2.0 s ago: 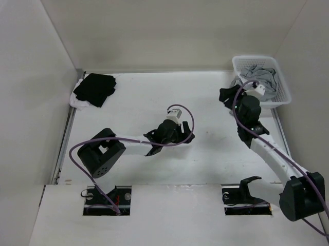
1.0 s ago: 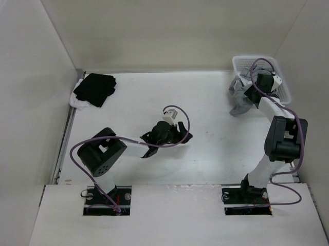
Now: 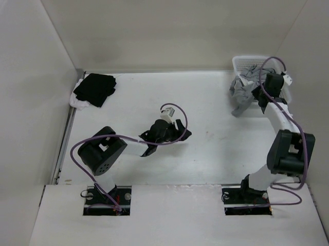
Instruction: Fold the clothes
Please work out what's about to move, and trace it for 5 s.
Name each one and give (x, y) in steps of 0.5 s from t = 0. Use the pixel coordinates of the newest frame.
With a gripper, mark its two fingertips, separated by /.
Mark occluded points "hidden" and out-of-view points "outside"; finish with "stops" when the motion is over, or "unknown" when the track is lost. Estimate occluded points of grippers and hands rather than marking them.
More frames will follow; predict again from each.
gray tank top: (252, 86) (235, 96) (189, 164) (186, 168) (186, 168) (177, 164) (167, 160) (166, 152) (173, 115) (174, 107) (174, 107)
robot's left gripper: (183, 133)/(191, 133) (172, 129)/(179, 128) (137, 113)/(144, 108) (152, 135)/(159, 133) (148, 131)/(155, 128) (136, 119)/(143, 115) (133, 120)/(139, 116) (123, 114)/(129, 110) (121, 114)/(127, 110) (164, 143)/(169, 144) (176, 142)/(181, 143)
robot's right gripper: (257, 91)/(257, 91) (244, 46)/(244, 46) (208, 30)/(208, 30) (188, 118)/(194, 118) (176, 173)/(183, 169) (161, 192)/(168, 183) (165, 185)/(165, 185) (177, 135)/(177, 135) (174, 66)/(174, 66) (189, 89)/(189, 89) (200, 125)/(203, 125)

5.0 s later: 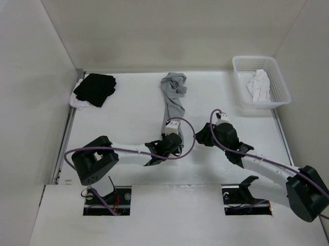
gray tank top: (174, 107) (173, 107) (170, 111) (166, 116) (164, 118) (164, 118) (164, 117) (166, 114) (162, 124) (162, 124) (165, 121)
robot's left gripper: (176, 143)/(178, 143) (165, 134)/(166, 134) (152, 133)/(153, 133) (137, 140)/(139, 138) (135, 145)/(140, 142) (134, 149)/(138, 147) (136, 149)/(138, 148) (129, 140)/(131, 139) (121, 130)/(123, 130) (123, 123)/(124, 123) (130, 117)/(131, 116)
robot's right gripper: (193, 135)/(198, 136) (174, 147)/(178, 147) (175, 142)/(175, 142) (189, 158)/(192, 159) (170, 143)/(172, 143) (163, 146)/(167, 145) (164, 146)/(165, 146) (178, 138)/(178, 138) (200, 145)/(204, 146) (174, 150)/(178, 150) (185, 129)/(187, 129)

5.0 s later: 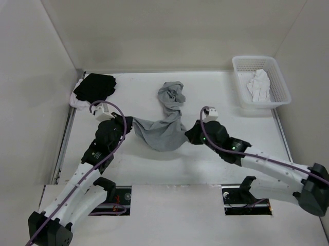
gray tank top: (165, 120) (162, 126) (158, 130) (157, 131) (157, 131) (158, 131) (165, 111) (161, 107) (166, 118) (171, 34) (166, 87)
robot's left gripper: (130, 117)/(131, 117) (120, 120)/(121, 119) (119, 125)/(120, 124) (120, 126)/(121, 125) (120, 126)/(121, 125) (119, 124)/(120, 123) (77, 81)/(78, 80) (70, 53)/(71, 52) (110, 58)/(111, 57) (81, 22)/(82, 21) (109, 108)/(110, 107)
robot's right gripper: (185, 133)/(185, 133) (189, 155)/(194, 155) (175, 169)/(181, 168) (174, 167)/(179, 166) (175, 167)/(180, 166) (186, 164)/(186, 164) (241, 79)/(241, 79) (256, 32)/(256, 32) (207, 43)/(207, 43) (239, 13)/(239, 13) (211, 122)/(211, 122)

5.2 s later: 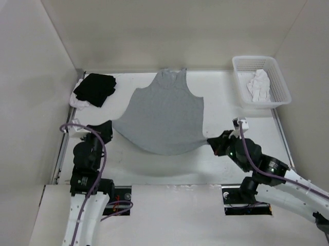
gray tank top: (163, 115) (165, 119) (166, 106) (167, 100) (167, 101) (167, 101) (167, 101) (167, 102) (166, 114) (163, 140) (164, 140)
robot's left gripper: (109, 121)/(110, 120) (115, 124)/(116, 123) (125, 75)/(126, 74) (124, 92)/(128, 88) (122, 123)/(126, 119) (127, 119)/(127, 118) (127, 118)/(128, 117) (127, 118)/(128, 117) (113, 101)/(114, 101) (99, 112)/(99, 111) (120, 116)/(121, 115)
robot's right gripper: (208, 138)/(208, 138) (206, 148)/(206, 148) (211, 86)/(211, 86) (208, 89)/(210, 90) (200, 108)/(202, 109) (205, 125)/(210, 128) (202, 124)/(207, 127) (203, 124)/(203, 124) (214, 115)/(214, 115) (219, 123)/(219, 123) (205, 108)/(205, 108)

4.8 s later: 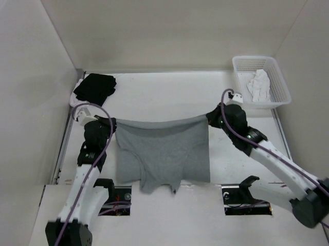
gray tank top: (163, 151) (165, 125) (166, 122) (168, 125) (170, 127) (168, 129) (167, 130) (171, 130) (179, 130) (174, 130) (166, 132)
robot's left gripper: (113, 119)/(114, 118) (119, 100)/(120, 99) (120, 119)/(121, 118) (123, 138)/(124, 136) (139, 129)/(141, 126) (128, 135)/(130, 133) (121, 127)/(123, 125) (132, 125)/(135, 123) (143, 127)/(146, 125) (139, 123)/(142, 121) (128, 125)/(131, 122)
robot's right gripper: (208, 114)/(208, 114) (207, 92)/(207, 92) (212, 112)/(212, 112) (216, 127)/(216, 128) (212, 126)/(218, 131) (208, 129)/(213, 133) (205, 129)/(211, 133) (205, 129)/(205, 129) (217, 118)/(217, 118) (177, 117)/(177, 117) (149, 129)/(155, 128)

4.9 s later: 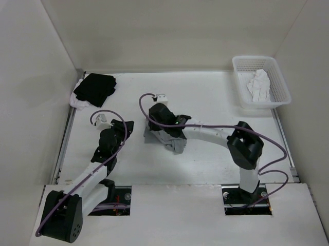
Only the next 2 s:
robot's left gripper: (129, 124)/(132, 121) (143, 127)/(147, 125) (133, 128)/(139, 125) (124, 135)/(131, 130) (127, 136)/(135, 132)
robot's right gripper: (150, 123)/(153, 123) (173, 125)/(173, 125) (203, 130)/(210, 132) (204, 127)/(213, 130) (203, 127)/(213, 130)

